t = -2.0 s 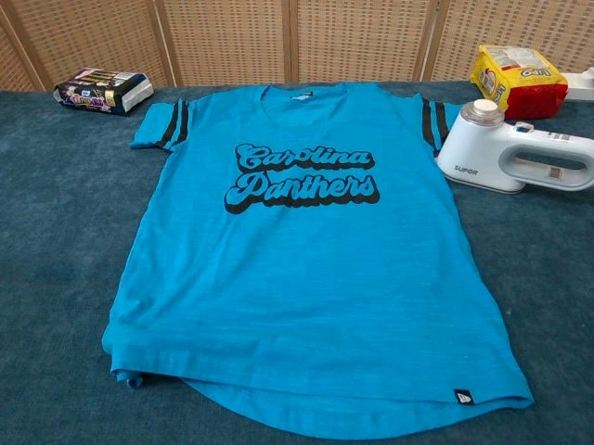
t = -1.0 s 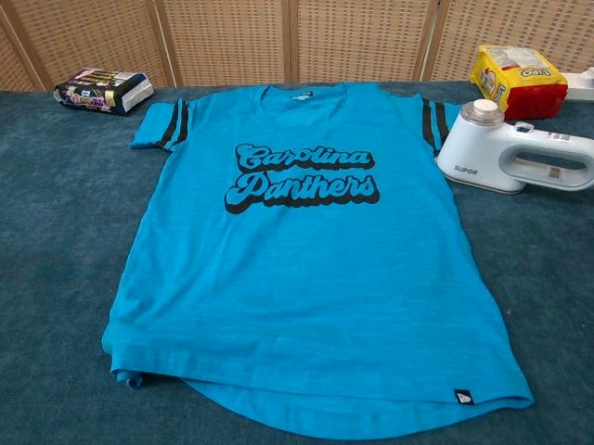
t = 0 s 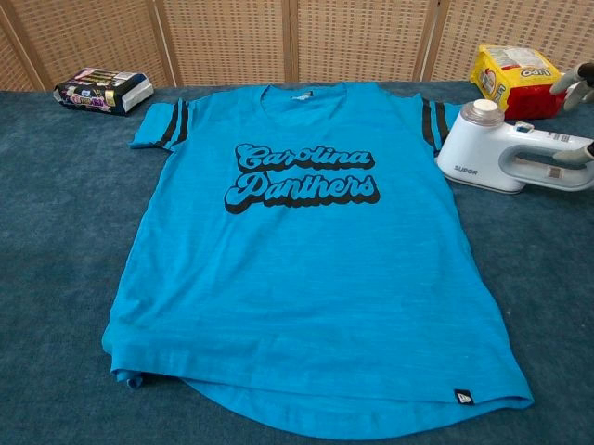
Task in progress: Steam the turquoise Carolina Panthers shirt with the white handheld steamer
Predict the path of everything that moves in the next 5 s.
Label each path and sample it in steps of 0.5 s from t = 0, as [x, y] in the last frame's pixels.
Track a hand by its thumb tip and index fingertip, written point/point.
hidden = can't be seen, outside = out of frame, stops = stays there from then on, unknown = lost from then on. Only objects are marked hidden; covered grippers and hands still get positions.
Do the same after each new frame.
white handheld steamer: [512, 151] [515, 150] [524, 146] [526, 146] [526, 146] [528, 146] [529, 146] [528, 144] [525, 143] [523, 142] [528, 141]
right robot hand: [555, 156]/[552, 91] [566, 157]/[565, 92] [582, 149]/[583, 84] [566, 152]/[572, 90] [540, 154]/[561, 98] [531, 154]/[556, 106] [532, 154]/[554, 117] [538, 152]/[550, 125] [540, 150]/[543, 126] [535, 149]/[541, 123] [538, 148]/[553, 120]

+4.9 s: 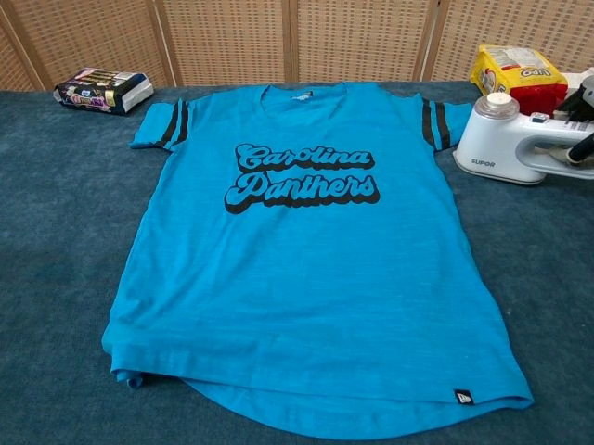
white handheld steamer: [528, 141] [527, 140] [536, 131] [540, 131] [543, 130] [539, 125] [537, 124] [542, 124] [544, 126] [547, 125] [553, 125]
left robot hand: outside outside [41, 357]/[108, 279] [81, 351]/[141, 295] [100, 343]/[125, 323] [105, 328]/[107, 329] [110, 323]/[108, 319] [146, 353]/[148, 307] [124, 362]/[146, 304] [99, 368]/[140, 304] [115, 363]/[148, 309]
right robot hand: [538, 148]/[553, 121] [536, 148]/[553, 120] [543, 140]/[564, 109] [547, 141]/[569, 109] [550, 140]/[572, 107] [547, 135]/[570, 101] [545, 134]/[568, 100] [549, 135]/[573, 100] [552, 137]/[575, 102] [555, 137]/[578, 102] [562, 136]/[586, 101]

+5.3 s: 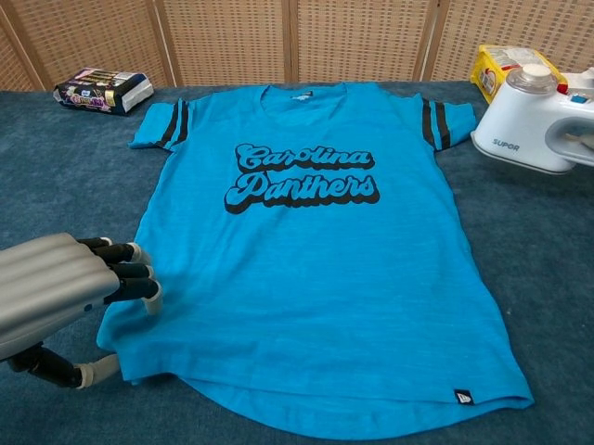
white handheld steamer: [557, 124] [553, 122] [531, 119] [505, 163] [467, 191] [426, 204] [419, 210] [438, 207] [398, 213] [383, 214] [410, 209]
left robot hand: [125, 360]/[153, 312] [135, 341]/[136, 324] [121, 319]/[121, 303] [118, 310]/[117, 296] [123, 311]/[122, 297] [127, 312]/[126, 299] [127, 312]/[127, 299] [130, 314]/[128, 301] [129, 313]/[127, 300] [125, 313]/[124, 300] [123, 315]/[121, 302]
right robot hand: [566, 135]/[590, 101] [562, 133]/[588, 99] [541, 133]/[565, 94] [511, 174]/[535, 136] [470, 201]/[488, 166] [429, 213]/[443, 182] [423, 218]/[436, 184] [440, 216]/[456, 181] [403, 223]/[414, 187] [390, 225]/[399, 188] [416, 219]/[426, 183]

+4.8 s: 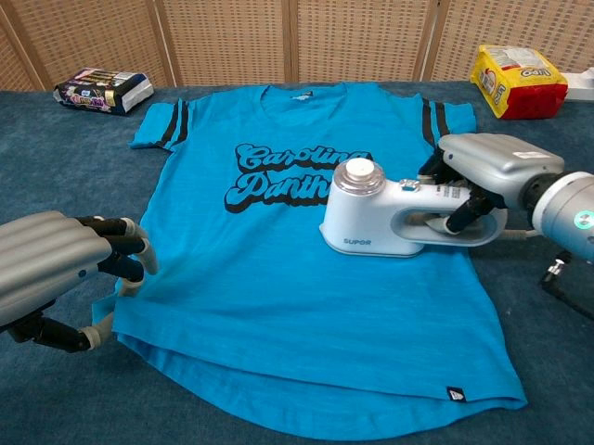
white handheld steamer: [408, 210] [412, 208] [376, 209] [383, 193] [415, 160] [418, 170] [415, 190] [419, 216] [425, 229] [423, 190] [416, 174]
left robot hand: [122, 314]/[121, 301] [123, 315]/[122, 302] [120, 314]/[118, 302] [124, 317]/[122, 304] [127, 319]/[125, 306] [127, 319]/[125, 306] [128, 321]/[126, 308] [130, 323]/[127, 310] stops
right robot hand: [415, 220]/[424, 184] [418, 218]/[429, 183] [382, 218]/[389, 183] [390, 196]/[396, 162] [420, 163]/[429, 128] [422, 174]/[431, 140] [420, 196]/[430, 161] [424, 223]/[433, 183] [429, 235]/[438, 193] [428, 196]/[438, 157] [419, 181]/[431, 148]

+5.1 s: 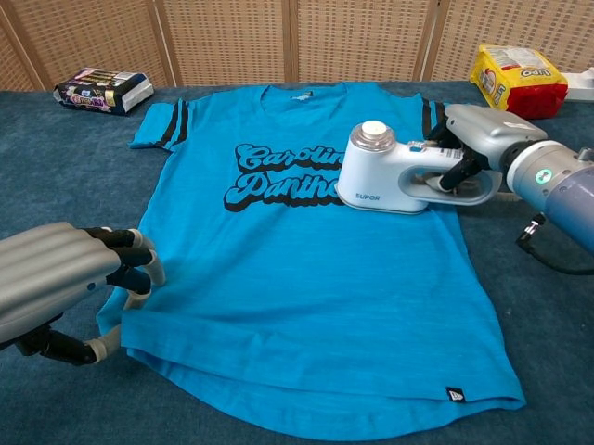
white handheld steamer: [414, 172] [398, 195] [394, 235] [427, 220] [493, 171] [559, 149] [592, 167] [592, 181] [592, 186] stops
left robot hand: [129, 324]/[126, 313] [131, 325]/[128, 314] [133, 328]/[130, 317] [132, 328]/[128, 317] [129, 327]/[126, 315] [129, 329]/[125, 317] [130, 333]/[125, 321] [117, 355]/[126, 321] [92, 369]/[140, 284] [57, 343]/[122, 224] outside
right robot hand: [417, 179]/[430, 147] [401, 204]/[412, 170] [399, 243]/[405, 205] [430, 222]/[439, 178] [496, 173]/[512, 123] [540, 148]/[565, 95] outside outside outside outside outside

